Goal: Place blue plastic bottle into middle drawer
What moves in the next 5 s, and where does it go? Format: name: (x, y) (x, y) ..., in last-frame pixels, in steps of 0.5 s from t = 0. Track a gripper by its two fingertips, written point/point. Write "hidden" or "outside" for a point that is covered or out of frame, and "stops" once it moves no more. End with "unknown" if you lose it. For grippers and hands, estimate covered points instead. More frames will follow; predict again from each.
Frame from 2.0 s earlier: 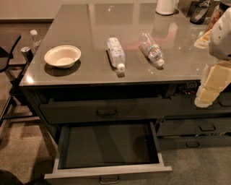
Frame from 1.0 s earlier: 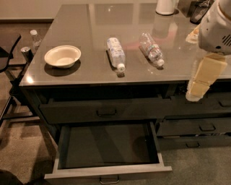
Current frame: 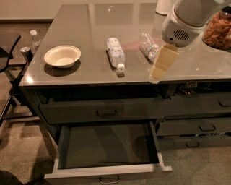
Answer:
robot gripper with yellow fingers: (154, 81)/(165, 34) (152, 81)/(163, 34) (143, 78)/(156, 35) (132, 72)/(147, 33) (113, 64)/(132, 28) (112, 63)/(132, 29) (106, 59)/(130, 30) (95, 51)/(127, 29) (96, 51)/(128, 31) (97, 52)/(128, 33) (97, 53)/(129, 35)

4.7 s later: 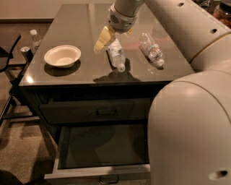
blue-labelled plastic bottle: (116, 53) (116, 53) (116, 53) (116, 53) (116, 53) (116, 54) (116, 54) (115, 54) (115, 53) (114, 52) (113, 51)
robot gripper with yellow fingers: (97, 52)/(129, 34) (97, 53)/(129, 35) (98, 55)/(129, 37) (98, 56)/(129, 38) (99, 57)/(129, 40) (100, 58)/(128, 42) (104, 59)/(125, 44) (107, 59)/(123, 46) (108, 58)/(121, 47) (108, 58)/(119, 47) (106, 56)/(117, 45)

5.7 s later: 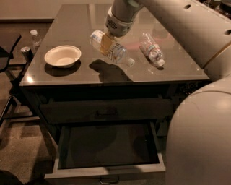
blue-labelled plastic bottle: (110, 48) (119, 55) (125, 68) (128, 72) (132, 83) (133, 92) (137, 96) (135, 109) (134, 122) (134, 125) (133, 136)
robot gripper with yellow fingers: (104, 54)/(113, 43) (111, 61)/(121, 49) (116, 74)/(127, 62) (118, 80)/(129, 67) (122, 91)/(133, 77) (122, 100)/(134, 86) (125, 104)/(137, 89) (124, 116)/(136, 103) (123, 128)/(135, 116) (123, 131)/(136, 120) (122, 139)/(136, 131)

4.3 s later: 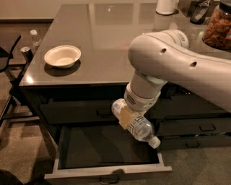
blue-labelled plastic bottle: (134, 122) (133, 133) (131, 139) (129, 142) (129, 146) (130, 150) (130, 151) (129, 152) (126, 150) (123, 148) (122, 148)
robot gripper with yellow fingers: (123, 128)/(135, 117) (123, 137)/(136, 127) (121, 142)/(135, 134) (119, 144)/(134, 138) (120, 147)/(135, 142) (122, 149)/(137, 146) (121, 149)/(137, 149) (121, 149)/(137, 151) (119, 147)/(135, 150) (116, 144)/(131, 149) (116, 143)/(130, 149)

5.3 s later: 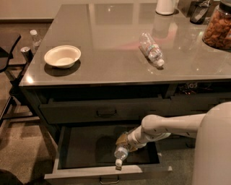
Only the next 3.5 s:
blue-labelled plastic bottle: (122, 148) (122, 147) (121, 146) (115, 146) (115, 147) stops
robot gripper with yellow fingers: (116, 144)/(130, 150) (116, 143)/(130, 149) (114, 141)/(129, 148) (110, 141)/(123, 147) (110, 142)/(123, 149) stops

